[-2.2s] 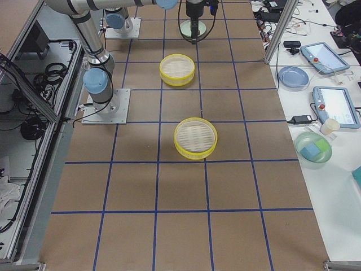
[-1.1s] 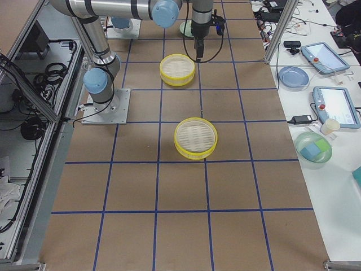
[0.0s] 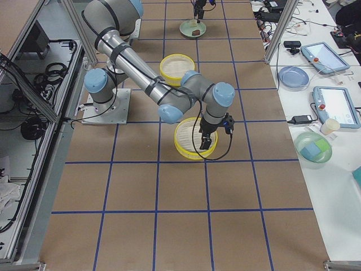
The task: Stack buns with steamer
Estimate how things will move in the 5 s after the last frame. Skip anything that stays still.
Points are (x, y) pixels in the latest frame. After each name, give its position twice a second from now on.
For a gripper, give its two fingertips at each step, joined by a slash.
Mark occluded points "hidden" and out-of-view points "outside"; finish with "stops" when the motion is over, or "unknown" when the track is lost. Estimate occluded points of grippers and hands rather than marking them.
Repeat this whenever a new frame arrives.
yellow steamer tray: (196, 138) (196, 138) (196, 137) (198, 133) (200, 121) (200, 106) (197, 92) (194, 78) (191, 73) (189, 71) (186, 69)
brown bun: (196, 32) (195, 32) (193, 31) (188, 32) (186, 32) (187, 32) hidden hidden hidden hidden hidden
robot's left gripper: (192, 14)/(195, 20) (191, 18)/(194, 23) (192, 20)/(194, 24) (192, 22)/(193, 23) (196, 18)/(197, 18) (200, 12)/(200, 13) (200, 20)/(200, 21) (194, 34)/(195, 36) (186, 47)/(186, 48) (182, 49)/(186, 54) (186, 38)/(191, 44)
robot's right gripper: (200, 131)/(201, 147) (202, 144)/(203, 160) (203, 152)/(205, 160) (203, 152)/(204, 154) (203, 141)/(203, 142) (202, 118)/(203, 119) (197, 94)/(197, 96) (192, 86)/(192, 87) (190, 86)/(190, 87) (190, 86)/(190, 87) (187, 84)/(187, 85)

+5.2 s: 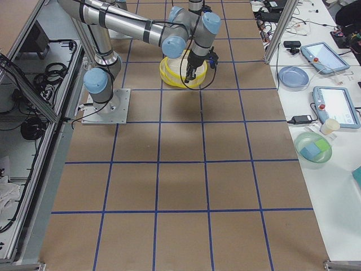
yellow steamer tray: (186, 68) (183, 66) (180, 63) (178, 62) stops
brown bun: hidden hidden hidden hidden hidden hidden hidden hidden (189, 32) (185, 34) (185, 43)
robot's left gripper: (189, 30)/(195, 36) (191, 14)/(195, 21) (188, 16)/(190, 23) (186, 21)/(189, 27) (185, 24)/(188, 29) (185, 26)/(186, 30) (186, 28)/(186, 29) (191, 21)/(192, 21) (192, 14)/(192, 14) (185, 26)/(185, 26) (182, 41)/(183, 42)
robot's right gripper: (186, 81)/(186, 82) (182, 74)/(182, 75) (182, 70)/(182, 71) (180, 71)/(180, 72) (180, 73)/(180, 74) (180, 74)/(180, 75) (187, 59)/(189, 67) (190, 33)/(192, 43) (191, 23)/(193, 34) (195, 28)/(196, 39) (196, 26)/(196, 37)

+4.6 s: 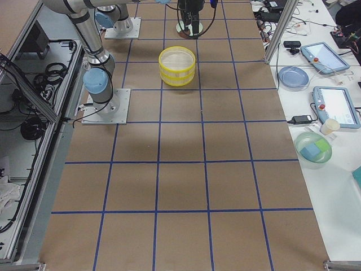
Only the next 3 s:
brown bun: (184, 34) (185, 46) (187, 58) stops
robot's left gripper: (184, 29)/(184, 29) (181, 44)/(183, 45) (179, 42)/(184, 47) (189, 20)/(193, 26) outside outside outside

